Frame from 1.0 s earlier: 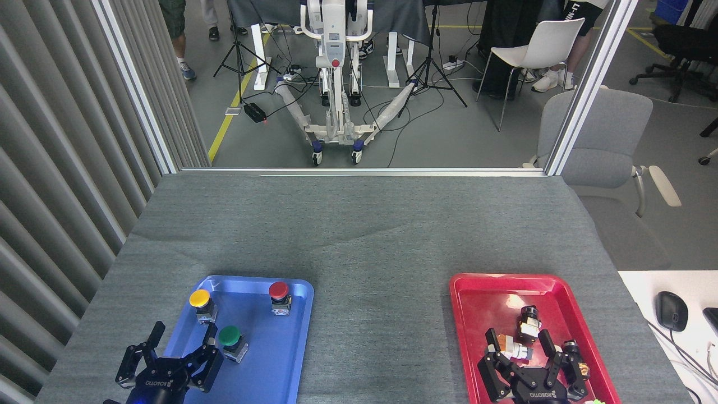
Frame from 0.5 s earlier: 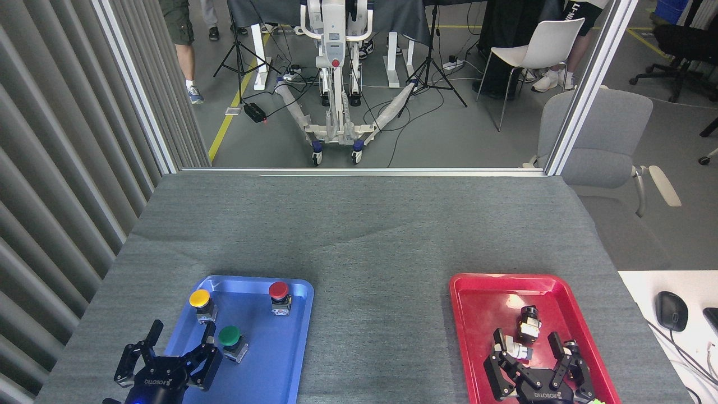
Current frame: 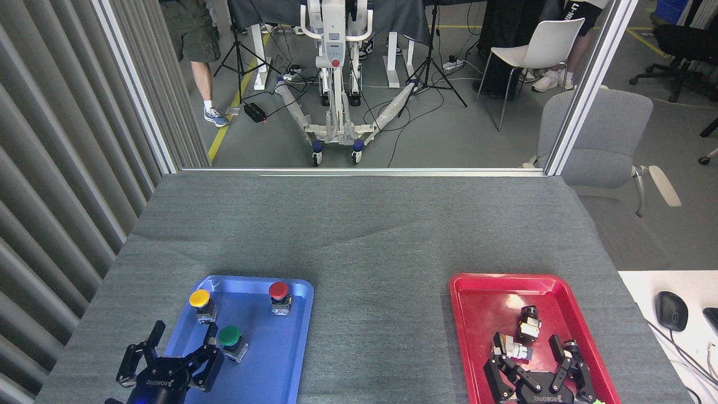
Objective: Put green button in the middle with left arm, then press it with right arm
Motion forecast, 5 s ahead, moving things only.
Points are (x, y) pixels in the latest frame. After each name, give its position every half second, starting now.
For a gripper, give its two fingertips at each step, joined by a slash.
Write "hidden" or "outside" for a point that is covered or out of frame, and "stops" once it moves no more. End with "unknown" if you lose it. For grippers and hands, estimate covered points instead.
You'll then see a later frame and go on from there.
green push button: (232, 342) (232, 342) (232, 342) (232, 342) (232, 342) (236, 337) (252, 320) (347, 304) (377, 320) (380, 328) (383, 333)
robot's left gripper: (161, 318)/(210, 319) (172, 333)/(218, 335) (201, 339)/(242, 347) (206, 338)/(246, 346) (207, 336)/(247, 344) (224, 331)/(243, 335) (256, 315)/(256, 315) (358, 290)/(358, 290) (385, 313)/(386, 314) (365, 310)/(399, 334) (287, 291)/(330, 307)
robot's right gripper: (550, 335)/(498, 334) (548, 336)/(496, 335) (546, 337)/(495, 336) (543, 337)/(491, 336) (541, 337)/(490, 336) (539, 337)/(488, 336) (539, 338)/(488, 336) (536, 339)/(485, 337) (536, 339)/(485, 337) stops

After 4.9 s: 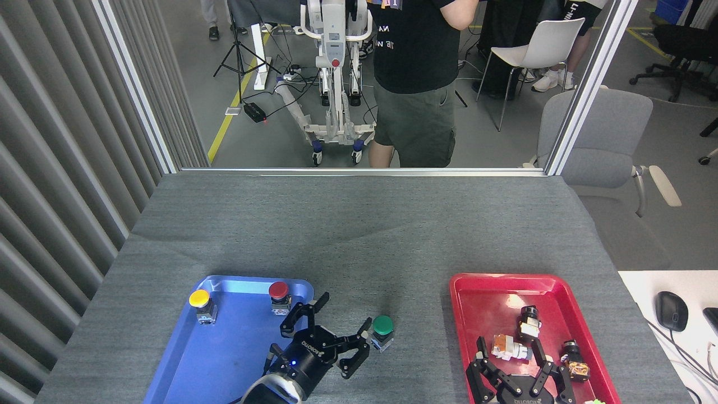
robot's left gripper: (332, 291)/(371, 314) (209, 316)/(256, 320) (196, 317)/(244, 318) (195, 317)/(243, 317) (195, 317)/(243, 318) (195, 316)/(243, 317) (195, 316)/(244, 316) (196, 315)/(245, 316) stops
robot's right gripper: (532, 339)/(481, 338) (478, 323)/(466, 323) (404, 324)/(404, 324) (388, 326)/(388, 326) (386, 333)/(386, 333) (385, 327)/(385, 327) (382, 321)/(382, 321) (380, 326)/(380, 326) (434, 308)/(389, 312) (538, 347)/(486, 342) (564, 351)/(511, 347)

